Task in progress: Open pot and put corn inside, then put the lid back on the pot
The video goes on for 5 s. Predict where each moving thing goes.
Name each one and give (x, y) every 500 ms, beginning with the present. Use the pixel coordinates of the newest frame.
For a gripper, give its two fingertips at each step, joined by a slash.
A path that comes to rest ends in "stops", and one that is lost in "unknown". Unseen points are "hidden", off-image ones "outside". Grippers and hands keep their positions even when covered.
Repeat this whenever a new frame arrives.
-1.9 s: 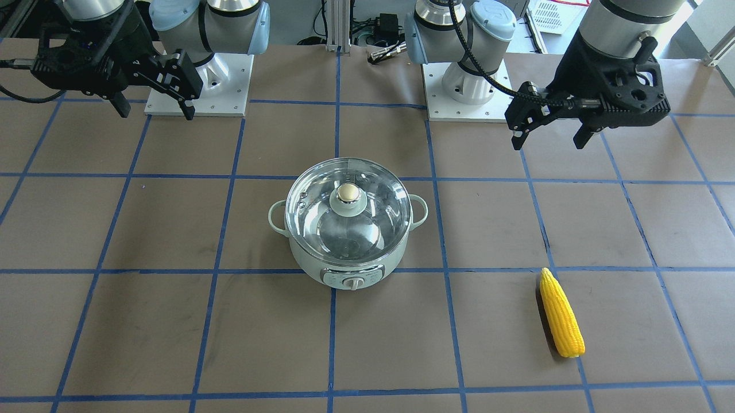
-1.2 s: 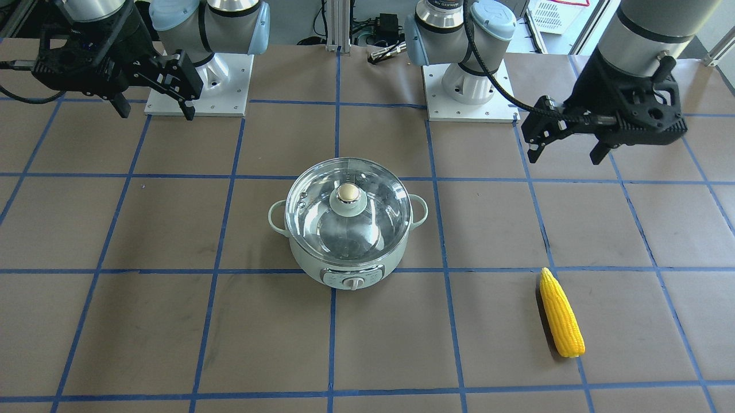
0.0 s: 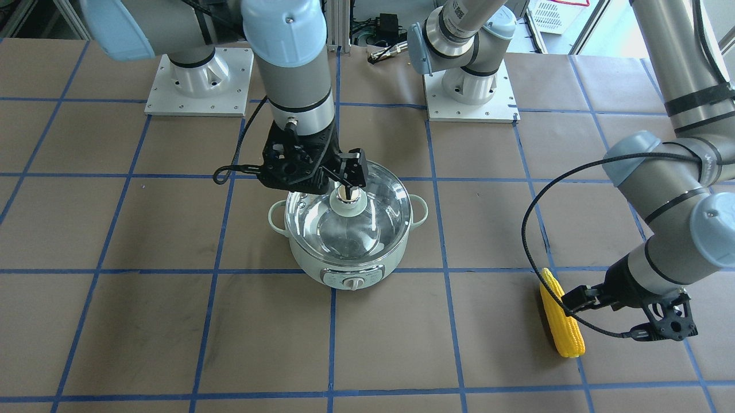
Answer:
glass pot lid with knob: (348, 209) (348, 209) (348, 209) (348, 209) (347, 208) (346, 206) (332, 200) (271, 178) (211, 157) (193, 159) (175, 160)
yellow corn cob: (560, 313) (560, 313) (564, 313) (576, 311) (573, 298) (560, 278) (534, 258) (454, 234) (376, 210) (366, 216) (355, 221)
robot's left gripper: (611, 304)/(568, 310) (590, 321)/(551, 327) (578, 324)/(549, 329) (582, 325)/(562, 328) (598, 312)/(581, 315) (586, 290)/(568, 292) (544, 270)/(524, 271) (458, 238)/(437, 238) (384, 214)/(365, 214) (363, 211)/(345, 212) (354, 216)/(337, 216)
robot's right gripper: (344, 194)/(293, 187) (366, 194)/(317, 188) (367, 194)/(321, 188) (368, 198)/(324, 192) (360, 199)/(333, 196) (359, 198)/(334, 196) (348, 181)/(321, 179) (294, 152)/(264, 150) (225, 140)/(193, 139) (175, 144)/(141, 144) (170, 144)/(136, 144)

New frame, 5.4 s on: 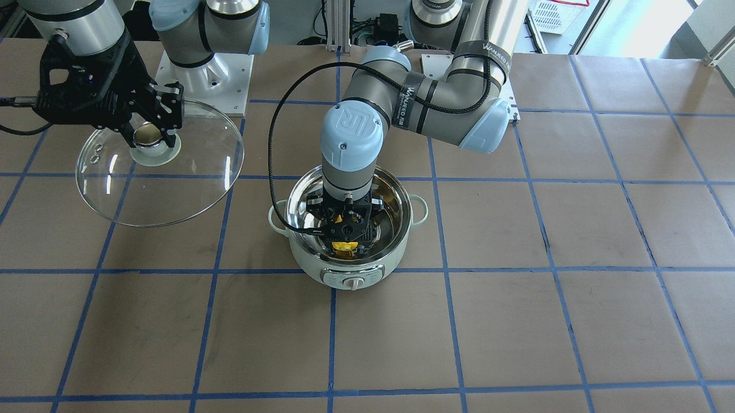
glass pot lid with knob: (160, 162) (160, 162) (162, 162) (170, 164) (210, 174) (270, 189) (329, 204) (346, 209) stops
robot's left gripper: (352, 222)/(335, 222) (358, 223)/(330, 223) (371, 210)/(328, 211) (387, 188)/(339, 187) (475, 189)/(419, 188) (556, 195)/(498, 197) (589, 170)/(529, 173) (577, 164)/(516, 166) (567, 154)/(505, 155) stops
robot's right gripper: (170, 144)/(137, 143) (170, 144)/(137, 143) (171, 143)/(137, 143) (175, 145)/(142, 144) (215, 156)/(184, 155) (306, 178)/(277, 176) (353, 190)/(326, 187) (359, 196)/(332, 193) (358, 198)/(333, 196) stops

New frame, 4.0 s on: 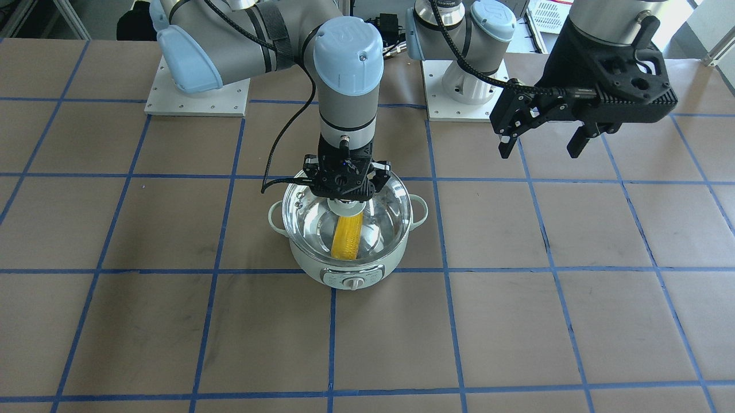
robot's right gripper: (358, 198)/(333, 196) (359, 201)/(334, 199) (362, 201)/(337, 199) (362, 201)/(337, 199) (361, 200)/(336, 198) (361, 200)/(336, 198) (361, 200)/(336, 198) (360, 198)/(335, 196) (360, 198)/(335, 196) (364, 197)/(331, 195) (364, 188)/(315, 188)

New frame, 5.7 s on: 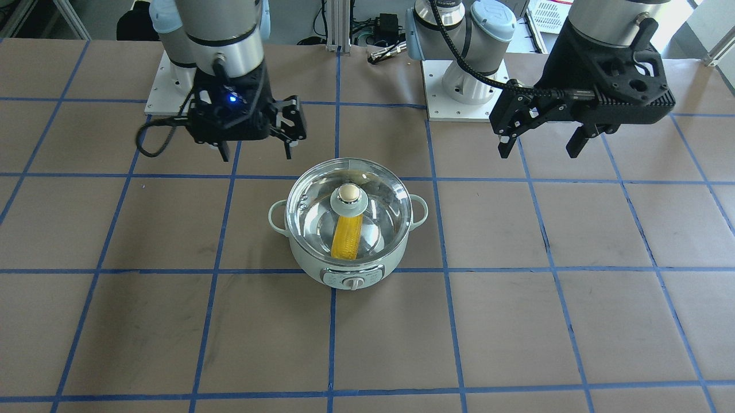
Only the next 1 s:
robot's right gripper: (259, 149)/(200, 151) (193, 132)/(130, 132) (191, 127)/(127, 127)

